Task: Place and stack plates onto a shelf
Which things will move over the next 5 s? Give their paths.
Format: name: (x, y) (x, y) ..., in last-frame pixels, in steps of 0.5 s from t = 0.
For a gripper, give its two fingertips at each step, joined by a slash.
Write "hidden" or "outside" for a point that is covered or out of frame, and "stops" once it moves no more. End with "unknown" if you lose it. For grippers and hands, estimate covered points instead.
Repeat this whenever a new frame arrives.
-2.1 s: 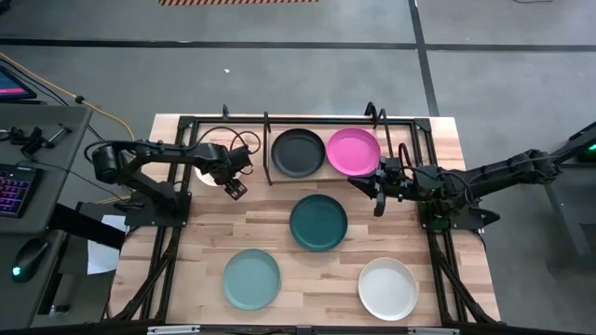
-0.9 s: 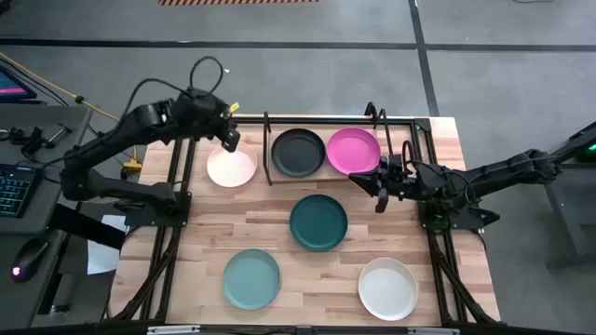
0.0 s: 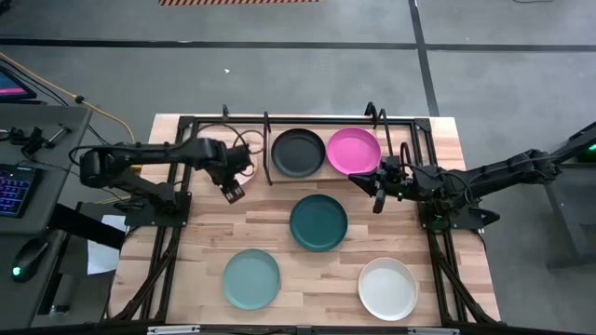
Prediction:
pale pink plate: (232, 165) (231, 165) (225, 145) (217, 112) (290, 81) (312, 131) (298, 142) (297, 149) stops
robot's left gripper: (228, 182)/(232, 189) (233, 181)/(238, 189) (229, 183)/(229, 184) (227, 137)/(227, 137) (295, 116)/(295, 116) (309, 155)/(309, 155) (300, 164)/(300, 164) (299, 169)/(299, 170) (300, 162)/(301, 169) (316, 142)/(316, 150) (264, 136)/(263, 143)
robot's right gripper: (349, 176)/(349, 176) (349, 177)/(349, 177) (349, 177)/(349, 177) (349, 175)/(349, 175) (353, 163)/(353, 163) (356, 158)/(356, 158) (356, 157)/(356, 157) (358, 154)/(358, 154) (358, 153)/(358, 153) (353, 162)/(357, 156) (347, 205)/(350, 198)

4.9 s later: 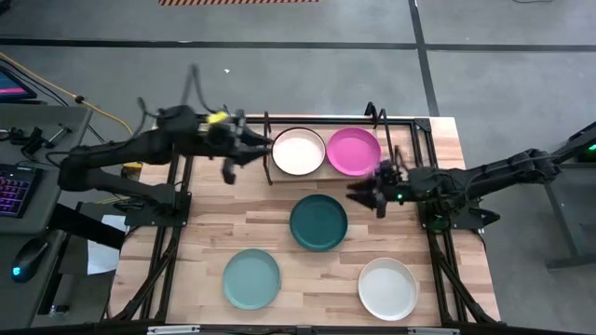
dark teal plate: (319, 222) (319, 222) (315, 223) (317, 229) (335, 203) (347, 173) (356, 144) stops
robot's left gripper: (275, 142)/(274, 149) (247, 131)/(246, 138) (250, 140)/(251, 147) (243, 128)/(244, 134) (227, 115)/(229, 121) (230, 115)/(232, 121) (230, 115)/(232, 120) (230, 115)/(232, 121) (229, 119)/(231, 125) (232, 126)/(232, 132) (256, 142)/(256, 147)
robot's right gripper: (346, 194)/(347, 187) (349, 215)/(358, 212) (338, 223)/(348, 221) (340, 219)/(340, 219) (359, 200)/(359, 200) (374, 170)/(374, 170) (375, 162)/(375, 162) (375, 161)/(375, 162) (373, 157)/(377, 163) (360, 165)/(364, 166) (354, 166)/(355, 162)

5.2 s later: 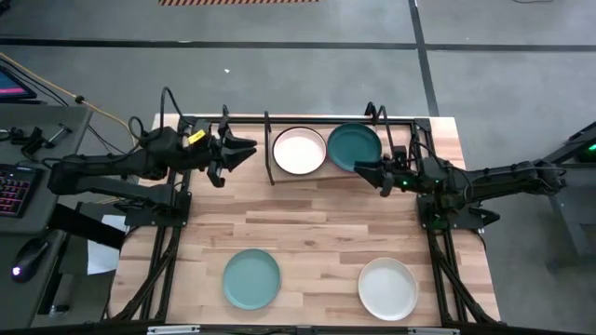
light teal plate: (251, 278) (251, 278) (251, 278) (251, 278) (251, 278) (251, 278) (251, 278) (288, 266) (308, 232) (309, 185) (302, 159)
robot's left gripper: (257, 143)/(256, 148) (258, 144)/(258, 150) (258, 144)/(257, 150) (261, 157)/(261, 161) (260, 149)/(260, 154) (260, 149)/(261, 154) (260, 149)/(260, 154) (253, 150)/(252, 154) (237, 144)/(235, 149) (248, 138)/(249, 141) (251, 132)/(252, 135)
robot's right gripper: (354, 168)/(355, 164) (354, 168)/(354, 164) (355, 166)/(355, 162) (338, 177)/(339, 171) (308, 230)/(311, 224) (282, 258)/(288, 252) (274, 265)/(280, 259) (307, 243)/(307, 243) (345, 228)/(345, 228) (334, 185)/(334, 185) (335, 145)/(335, 145)

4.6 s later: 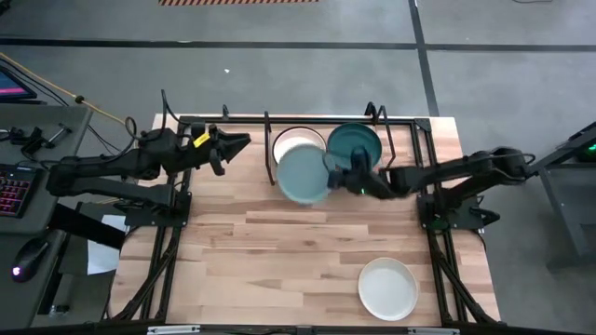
light teal plate: (305, 174) (301, 155) (298, 147) stops
robot's left gripper: (249, 135)/(250, 139) (251, 132)/(252, 135) (251, 132)/(252, 136) (251, 132)/(252, 136) (251, 133)/(252, 137) (255, 147)/(255, 152) stops
robot's right gripper: (333, 173)/(333, 173) (329, 146)/(329, 146) (323, 151)/(323, 151) (319, 150)/(324, 152) (327, 148)/(334, 147) (318, 180)/(321, 174) (316, 178)/(319, 172) (315, 177)/(316, 171) (334, 223)/(335, 217) (374, 246)/(378, 238) (395, 265)/(400, 258)

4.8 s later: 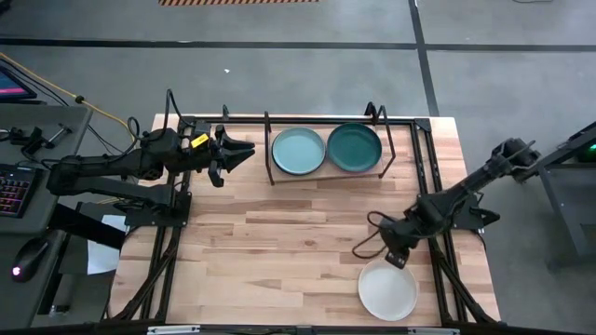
white plate: (387, 288) (387, 288) (387, 288) (387, 288) (378, 273) (356, 234) (334, 195) (338, 162) (350, 145) (355, 139) (355, 140)
robot's right gripper: (395, 256)/(399, 248) (399, 265)/(404, 259) (398, 265)/(404, 259) (396, 267)/(402, 261) (397, 264)/(402, 260) (394, 271)/(394, 271) (349, 226)/(349, 226) (362, 177)/(362, 177) (366, 168)/(366, 168) (370, 159)/(370, 159) (370, 160)/(370, 160)

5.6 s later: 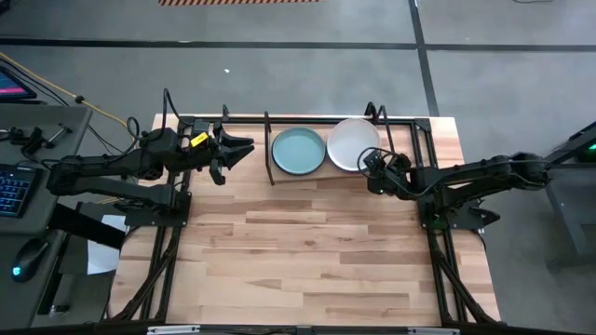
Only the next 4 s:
robot's left gripper: (254, 141)/(254, 146) (254, 141)/(254, 146) (254, 141)/(254, 146) (254, 141)/(254, 146) (254, 141)/(254, 146) (254, 143)/(254, 148) (252, 156)/(252, 156) (232, 165)/(232, 165) (226, 172)/(226, 172)
robot's right gripper: (370, 164)/(370, 164) (373, 160)/(373, 160) (375, 160)/(375, 160) (375, 157)/(379, 162) (356, 158)/(359, 158) (353, 161)/(353, 158) (353, 163)/(353, 163) (352, 166)/(352, 166) (352, 176)/(352, 176)

